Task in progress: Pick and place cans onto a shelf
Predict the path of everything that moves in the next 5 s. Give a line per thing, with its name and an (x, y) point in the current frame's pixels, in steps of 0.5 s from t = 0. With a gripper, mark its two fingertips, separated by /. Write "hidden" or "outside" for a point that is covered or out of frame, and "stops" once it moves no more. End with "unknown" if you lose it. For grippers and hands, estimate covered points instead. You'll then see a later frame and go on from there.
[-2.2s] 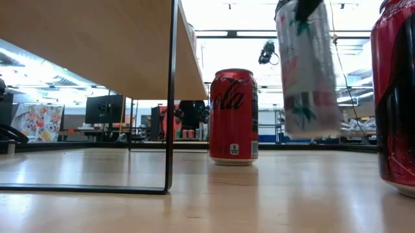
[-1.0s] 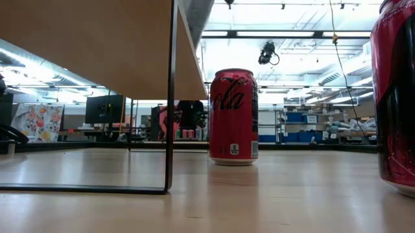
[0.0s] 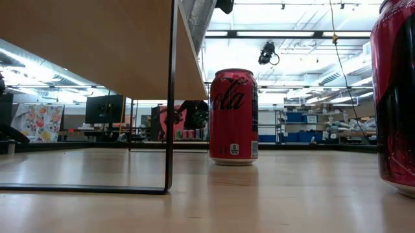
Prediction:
tall white can: (195, 10) (188, 4) (181, 2) (181, 6) (182, 10) (182, 14) (182, 14) (179, 14) (174, 14) hidden hidden
robot's right gripper: outside/(193, 9) outside/(193, 5) outside outside/(180, 4) outside/(182, 9) outside/(178, 8) outside outside (197, 15)/(200, 28) (188, 29)/(193, 40) (223, 28)/(224, 44)

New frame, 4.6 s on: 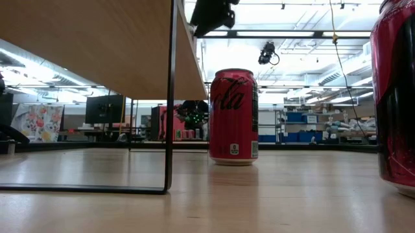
red Coca-Cola can: (233, 117) (233, 117) (233, 117) (233, 117) (231, 115) (226, 89) (224, 25) (201, 14) (181, 5) (179, 8) (176, 16)
robot's right gripper: (193, 26)/(197, 38) (229, 38)/(230, 55) (227, 55)/(228, 73) (226, 69)/(228, 87) (231, 91)/(231, 105) (225, 73)/(225, 89) outside/(223, 11) outside outside outside/(184, 6) outside/(177, 11)

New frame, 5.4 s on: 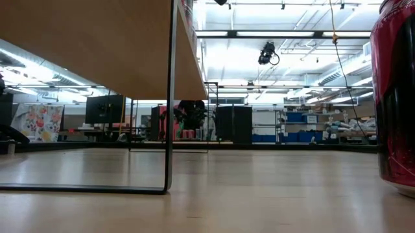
robot's left gripper: outside outside outside outside outside (93, 34)/(80, 12) (97, 41)/(96, 36) (111, 43)/(114, 41) (121, 48)/(123, 45) (111, 48)/(113, 44) (90, 11)/outside
robot's right gripper: outside/(176, 2) outside outside/(208, 18) outside/(173, 15) (153, 9)/(160, 22) (150, 8)/(157, 21) (183, 23)/(189, 33) (193, 33)/(199, 40) (193, 32)/(199, 38) (196, 19)/(202, 27) outside/(167, 2)

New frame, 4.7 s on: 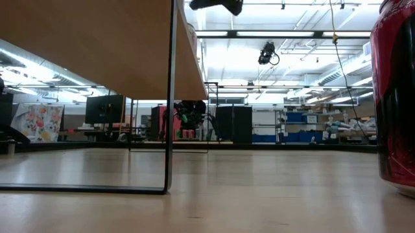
robot's left gripper: (102, 35)/(96, 19) (87, 1)/outside outside outside (96, 20)/outside (96, 31)/(93, 13) (90, 17)/outside (94, 23)/(90, 2) (87, 29)/(83, 10) (93, 7)/outside (96, 3)/outside
robot's right gripper: outside/(193, 12) outside/(159, 1) outside/(142, 6) (137, 0)/(143, 13) outside/(141, 3) outside/(146, 11) outside/(146, 6) outside/(134, 9) outside/(133, 9) outside/(167, 2) outside/(188, 0)

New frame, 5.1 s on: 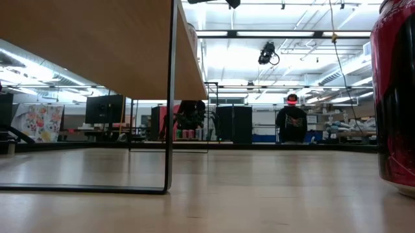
robot's left gripper: (96, 3)/outside (96, 1)/outside (103, 2)/outside outside outside outside stops
robot's right gripper: outside/(190, 2) outside outside outside outside outside outside outside outside outside outside

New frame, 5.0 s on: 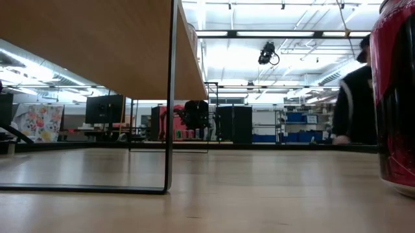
red Coca-Cola can: hidden hidden (346, 107) (315, 114) (291, 119) (291, 119) (291, 119) (288, 118) (277, 116) (267, 115) (266, 116)
robot's right gripper: outside outside (361, 102)/(320, 104) (300, 104)/(280, 110) (271, 60)/(262, 73) (295, 43)/(286, 60) (330, 90)/(311, 104) (310, 106)/(297, 116) (279, 105)/(270, 118) (269, 98)/(257, 116) (271, 103)/(257, 115)

